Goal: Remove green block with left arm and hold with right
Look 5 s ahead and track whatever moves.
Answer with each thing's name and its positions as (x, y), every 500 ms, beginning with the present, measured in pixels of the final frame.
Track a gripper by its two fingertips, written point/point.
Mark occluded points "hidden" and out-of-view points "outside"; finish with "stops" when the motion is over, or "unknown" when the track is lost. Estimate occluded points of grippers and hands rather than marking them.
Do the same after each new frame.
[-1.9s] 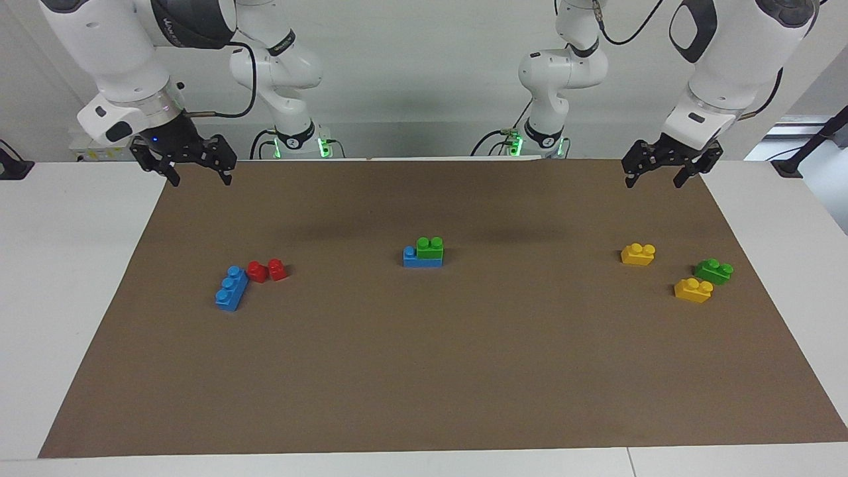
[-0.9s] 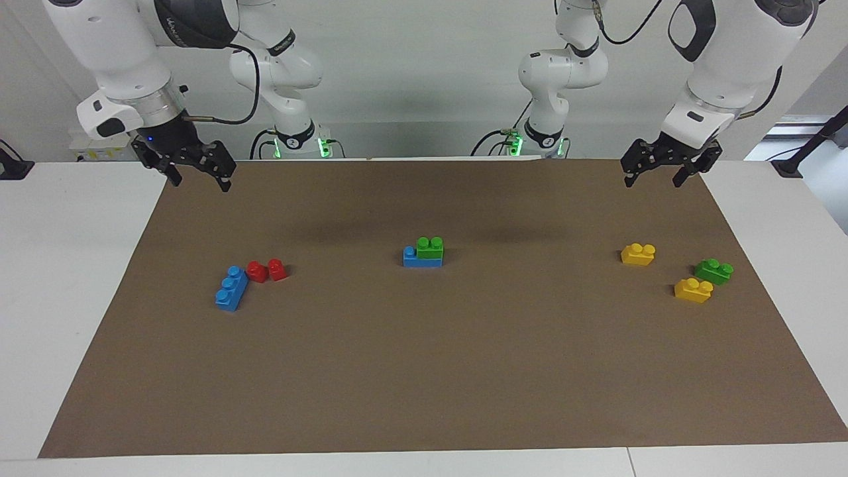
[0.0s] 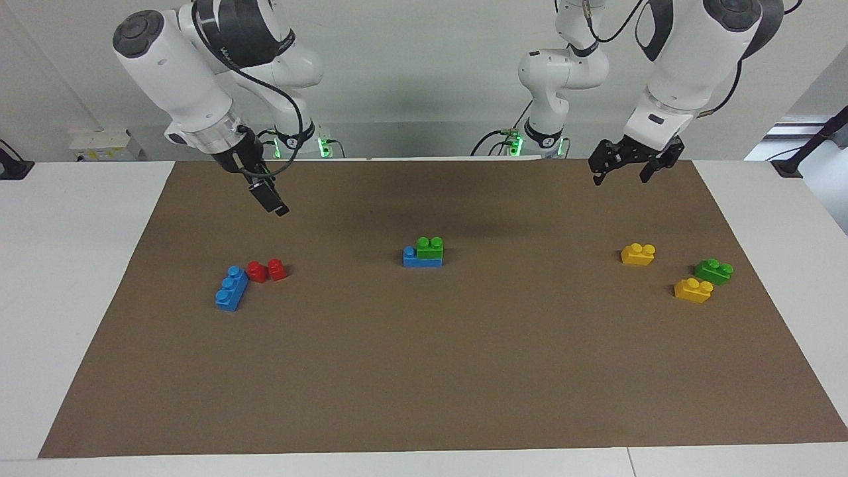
robot's left gripper: (600, 182)/(643, 179) (565, 180)/(604, 171) (529, 187)/(551, 164) (512, 197)/(514, 169) (486, 205)/(482, 177) (463, 225)/(458, 196) (458, 232)/(451, 203) (452, 240)/(444, 211) (446, 247)/(437, 218) (436, 254)/(428, 226) (437, 256)/(428, 228)
robot's right gripper: (271, 183)/(284, 212) (316, 196)/(318, 230) (348, 210)/(349, 243) (367, 219)/(367, 250) (382, 221)/(382, 250) (389, 221)/(389, 250) (394, 228)/(393, 256) (400, 234)/(398, 261) (402, 242)/(401, 269) (408, 241)/(407, 267) (409, 244)/(408, 268)

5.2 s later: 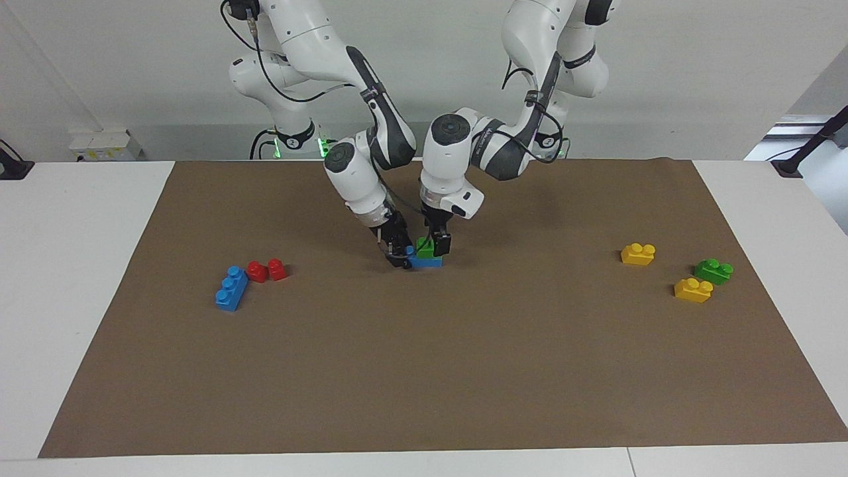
green block: (429, 248) (429, 245) (429, 242) (434, 239) (448, 231) (488, 238) (544, 252) (591, 257) (628, 263) (644, 278) (643, 292)
long blue block: (424, 258) (423, 256) (423, 254) (423, 254) (423, 255) (416, 257) (361, 261) (313, 277) (283, 296) (279, 302) (284, 303)
robot's left gripper: (437, 256)/(428, 228) (437, 258)/(428, 230) (435, 253)/(431, 241) (435, 251)/(432, 240) (455, 240)/(452, 229) (498, 249)/(495, 237) (557, 263)/(554, 251) (605, 268)/(605, 256) (640, 275)/(641, 264) (655, 291)/(655, 280) (651, 302)/(652, 292)
robot's right gripper: (410, 248)/(409, 267) (411, 254)/(411, 264) (411, 254)/(411, 264) (411, 254)/(411, 264) (411, 254)/(411, 264) (408, 258)/(408, 268) (347, 264)/(346, 276) (297, 281)/(296, 294) (273, 297)/(271, 310) stops

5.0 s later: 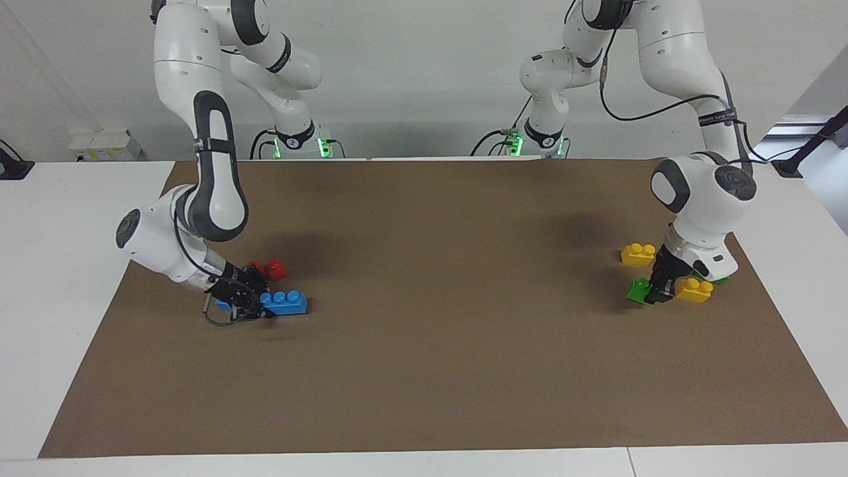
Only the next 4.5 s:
robot's left gripper: (651, 302)/(652, 291) (653, 306)/(653, 296) (651, 311)/(654, 296) (655, 311)/(661, 284) (644, 289)/(657, 264) (641, 245)/(670, 228) (641, 193)/(679, 183) (635, 178)/(677, 171) (631, 176)/(672, 171) (633, 169)/(675, 164)
robot's right gripper: (275, 303)/(273, 316) (276, 298)/(272, 320) (271, 287)/(265, 320) (250, 260)/(249, 292) (224, 213)/(238, 238) (200, 183)/(238, 193) (184, 174)/(231, 174) stops

